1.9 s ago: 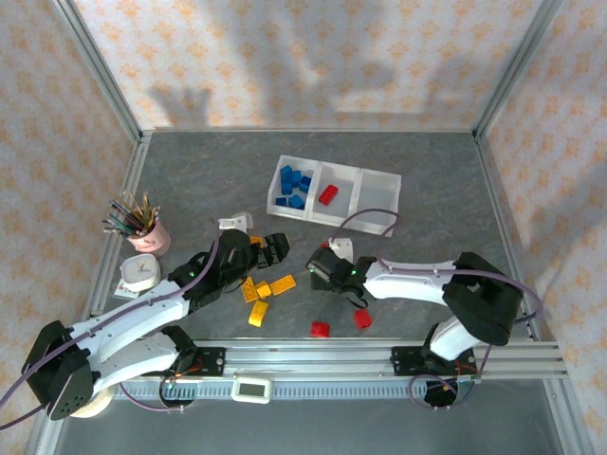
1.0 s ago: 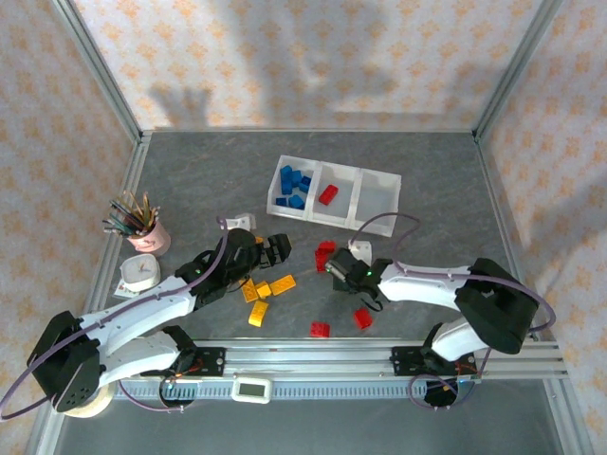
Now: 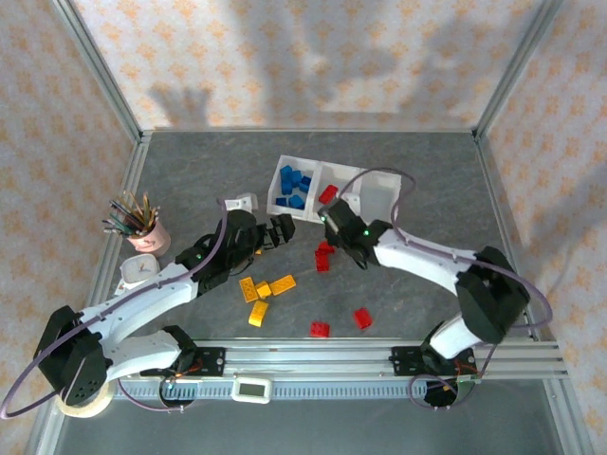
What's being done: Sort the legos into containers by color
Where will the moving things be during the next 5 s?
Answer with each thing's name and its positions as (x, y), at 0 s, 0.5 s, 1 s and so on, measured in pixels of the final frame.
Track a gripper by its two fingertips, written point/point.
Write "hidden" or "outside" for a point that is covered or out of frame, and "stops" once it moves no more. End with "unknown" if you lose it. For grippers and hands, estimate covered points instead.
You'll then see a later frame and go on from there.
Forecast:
square red lego brick: (362, 318) (362, 318) (362, 318) (362, 318) (362, 318) (362, 318) (361, 319) (357, 315) hidden hidden (327, 207)
robot's left gripper: (259, 226)/(288, 219) (253, 216)/(282, 208) (252, 212)/(282, 204) (257, 225)/(286, 218) (269, 250)/(296, 244) (274, 259)/(301, 253) (273, 258)/(300, 252) (274, 259)/(301, 253) (270, 241)/(299, 235) (256, 226)/(285, 219) (256, 224)/(286, 216)
robot's right gripper: (336, 228)/(345, 228) (328, 189)/(339, 189) (324, 185)/(343, 185) (338, 220)/(363, 219) (346, 273)/(374, 272) (347, 307)/(374, 307) (352, 311)/(367, 311) (351, 304)/(361, 304) (337, 241)/(346, 242) (336, 193)/(346, 194) (323, 177)/(341, 178)

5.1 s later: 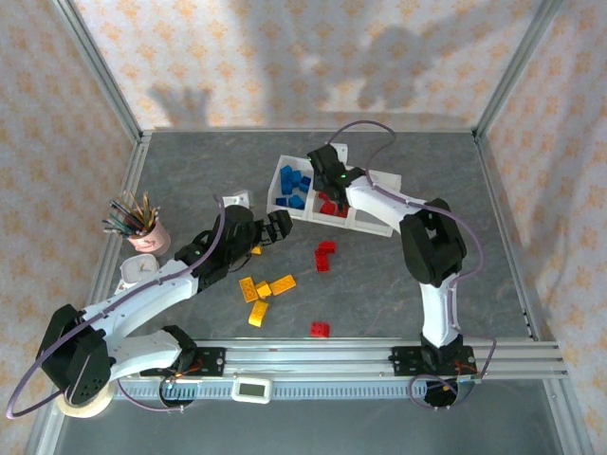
red lego brick: (322, 261) hidden hidden hidden hidden hidden hidden hidden hidden (340, 191) (340, 191)
robot's left gripper: (256, 223)/(285, 215) (255, 224)/(284, 216) (250, 240)/(278, 232) (249, 245)/(276, 237) (249, 245)/(276, 237) (250, 232)/(279, 224) (254, 221)/(284, 214) (253, 220)/(283, 212) (254, 221)/(283, 214) (252, 237)/(280, 228) (255, 238)/(282, 228)
robot's right gripper: (323, 177)/(341, 178) (319, 202)/(343, 201) (315, 256)/(342, 253) (313, 262)/(333, 259) (317, 259)/(325, 257) (321, 227)/(330, 227) (324, 193)/(333, 194) (321, 180)/(337, 180) (320, 202)/(340, 202) (321, 241)/(346, 241) (313, 244)/(339, 244)

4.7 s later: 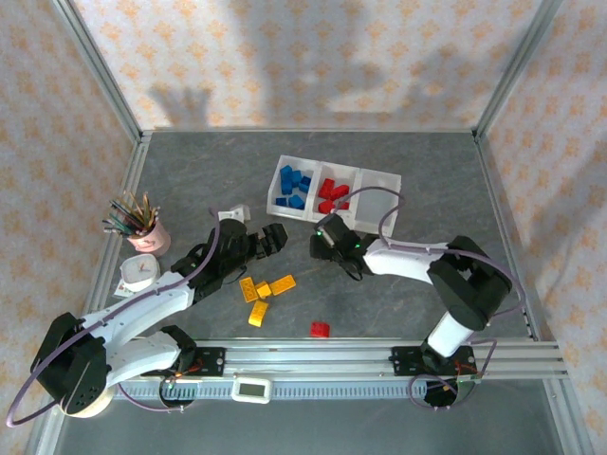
robot's left gripper: (255, 239)/(282, 229) (255, 238)/(282, 228) (255, 238)/(282, 229) (259, 222)/(287, 214) (259, 215)/(288, 207) (259, 214)/(288, 207) (252, 231)/(279, 223) (246, 245)/(273, 236) (245, 249)/(273, 240) stops
robot's right gripper: (318, 243)/(344, 244) (314, 245)/(336, 245) (318, 244)/(333, 244) (317, 205)/(333, 205) (324, 182)/(341, 184) (321, 183)/(345, 183) (319, 236)/(344, 231) (303, 294)/(329, 282) (300, 324)/(328, 310) (319, 329)/(347, 317) (321, 327)/(345, 318)

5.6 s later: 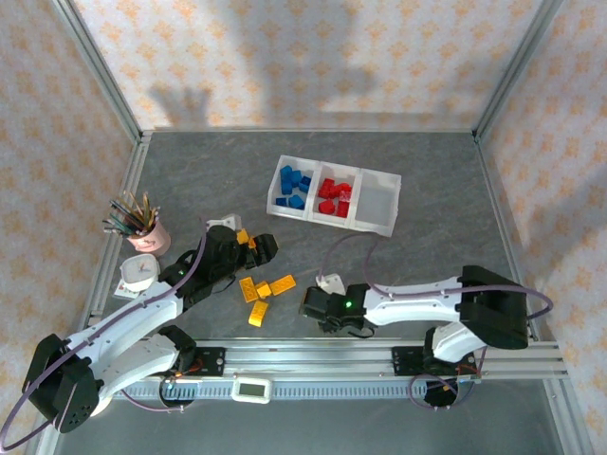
robot's left gripper: (245, 250)/(272, 241) (246, 225)/(275, 216) (244, 213)/(273, 202) (249, 210)/(275, 199) (243, 212)/(269, 201) (233, 234)/(260, 224) (225, 241)/(252, 229) (222, 242)/(250, 229) stops
robot's right gripper: (325, 317)/(339, 313) (322, 236)/(336, 235) (327, 188)/(341, 187) (319, 181)/(342, 180) (313, 219)/(339, 214) (301, 279)/(326, 264) (289, 294)/(312, 276) (281, 289)/(306, 270) (277, 277)/(296, 265) (284, 271)/(293, 266) (295, 264)/(303, 260)

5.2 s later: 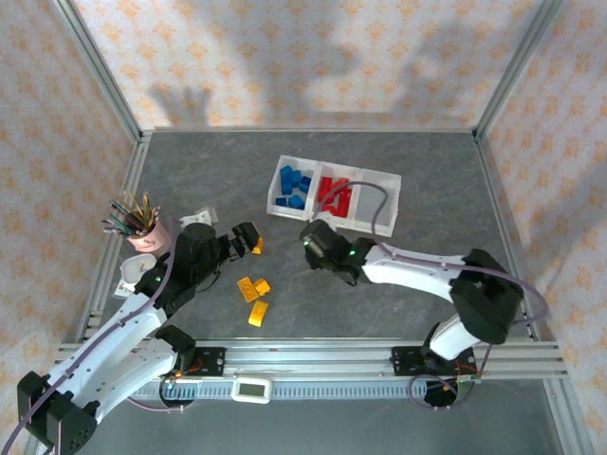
robot's left gripper: (225, 241)/(252, 228) (252, 235)/(279, 226) (270, 230)/(297, 222) (267, 223)/(295, 216) (241, 231)/(271, 223) (221, 245)/(252, 234) (210, 248)/(240, 235) (209, 248)/(238, 234) (208, 249)/(237, 235) (222, 246)/(252, 234) (255, 238)/(283, 230)
robot's right gripper: (312, 248)/(321, 246) (373, 207)/(382, 209) (374, 189)/(388, 192) (360, 183)/(379, 187) (317, 224)/(340, 222) (273, 260)/(298, 252) (250, 254)/(273, 243) (251, 244)/(268, 234) (258, 241)/(267, 236) (291, 221)/(301, 219) (359, 196)/(370, 198)

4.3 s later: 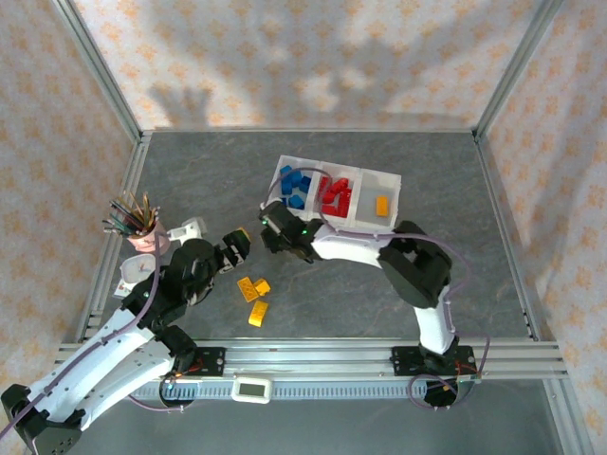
robot's left gripper: (212, 248)/(241, 235) (239, 241)/(268, 232) (266, 233)/(294, 226) (264, 230)/(293, 223) (251, 225)/(280, 217) (231, 236)/(261, 226) (213, 247)/(243, 234) (197, 253)/(226, 236) (190, 254)/(219, 236) (191, 253)/(219, 235) (218, 241)/(247, 229)
robot's right gripper: (269, 235)/(278, 231) (329, 210)/(340, 210) (375, 188)/(385, 191) (367, 183)/(385, 188) (332, 203)/(355, 204) (284, 247)/(308, 240) (255, 254)/(281, 244) (234, 248)/(259, 237) (232, 240)/(245, 232) (244, 240)/(252, 235) (292, 216)/(302, 213)

